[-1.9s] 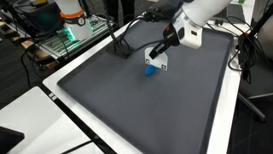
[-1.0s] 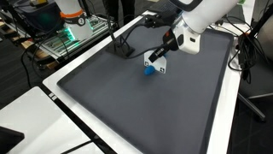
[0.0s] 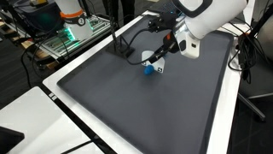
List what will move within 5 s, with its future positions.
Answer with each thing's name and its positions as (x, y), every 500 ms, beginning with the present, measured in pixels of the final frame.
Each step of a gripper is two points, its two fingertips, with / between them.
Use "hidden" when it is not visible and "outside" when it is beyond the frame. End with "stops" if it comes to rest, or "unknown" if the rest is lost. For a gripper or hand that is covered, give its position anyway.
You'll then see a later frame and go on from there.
white dough scraper: (153, 62) (151, 61) (150, 61) (150, 61) (149, 60) (150, 58) (150, 54) (149, 51) (148, 45) (145, 43) (138, 41)
gripper: (149, 61)/(150, 60) (147, 61)/(148, 60) (146, 60)/(147, 59) (145, 60)/(146, 59) (145, 60)/(146, 59) (145, 57)/(146, 57) (145, 55)/(146, 54) (145, 50)/(146, 49) (145, 43)/(146, 42) (139, 37)/(141, 37) (135, 35)/(136, 35)

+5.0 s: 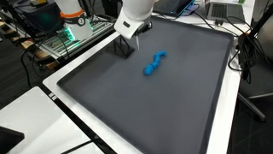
white dough scraper: (138, 41) (136, 41) (133, 42) (129, 42) (126, 42) (126, 44) (127, 45) (126, 46) (126, 47) stops
gripper: (135, 35)/(136, 35) (134, 35)/(136, 35) (132, 36)/(133, 36) (129, 36)/(130, 37) (127, 37)/(128, 37) (126, 41)/(128, 41) (127, 42)/(129, 43) (127, 43)/(128, 43) (127, 45)/(128, 45) stops

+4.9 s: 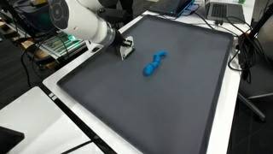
white dough scraper: (127, 48) (127, 48) (125, 47) (124, 49) (122, 50) stops
gripper: (128, 45)/(129, 46) (127, 45)/(129, 46) (123, 46)/(131, 48) (119, 45)/(133, 48) (119, 44)/(133, 47) (120, 39)/(134, 41) (119, 35)/(134, 36) (121, 32)/(138, 31) (127, 27)/(148, 22) (133, 22)/(152, 13) (138, 20)/(153, 9)

